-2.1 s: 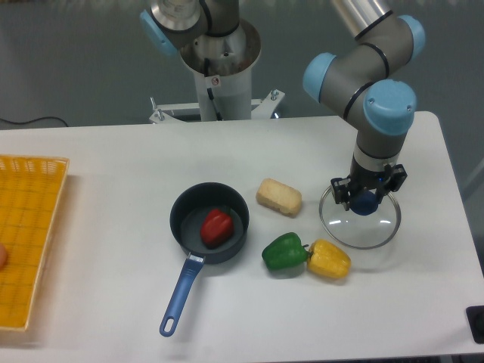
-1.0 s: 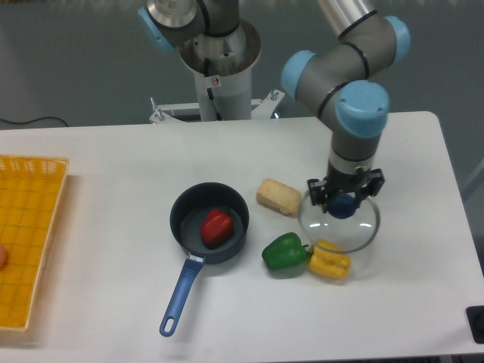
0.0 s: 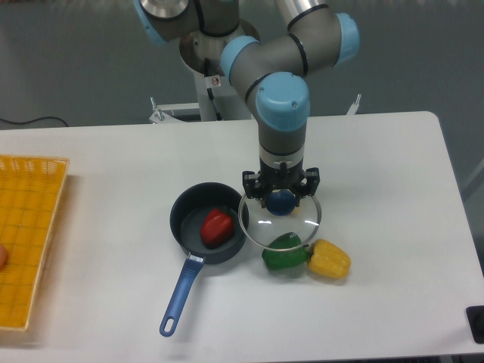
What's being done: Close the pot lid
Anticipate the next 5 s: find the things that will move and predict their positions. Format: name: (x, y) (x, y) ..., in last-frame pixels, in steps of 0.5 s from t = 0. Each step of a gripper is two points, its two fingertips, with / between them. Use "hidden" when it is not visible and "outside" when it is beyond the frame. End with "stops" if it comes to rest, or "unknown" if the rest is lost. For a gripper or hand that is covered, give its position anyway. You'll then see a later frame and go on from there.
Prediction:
glass lid with blue knob: (280, 217) (263, 216) (242, 215) (224, 212) (209, 211) (209, 212) (209, 213) (209, 214) (207, 216) stops
gripper: (292, 204)/(269, 205) (276, 202)/(254, 202) (254, 202)/(232, 202) (236, 198)/(214, 198) (219, 198)/(197, 198) (218, 199)/(197, 199) (219, 201)/(198, 200) (219, 203)/(198, 203) (215, 207)/(194, 207) stops

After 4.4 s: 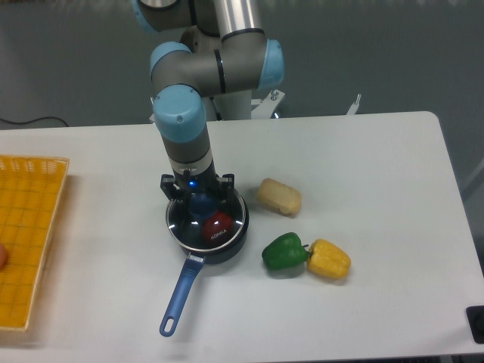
gripper: (215, 206)/(193, 206) (215, 206)/(193, 206) (215, 206)/(194, 206) (217, 207)/(196, 207) (217, 207)/(196, 207) (217, 207)/(196, 207) (217, 208)/(196, 208) (220, 207)/(196, 208) (229, 204)/(188, 205) (233, 208)/(191, 207) (267, 197)/(222, 190)

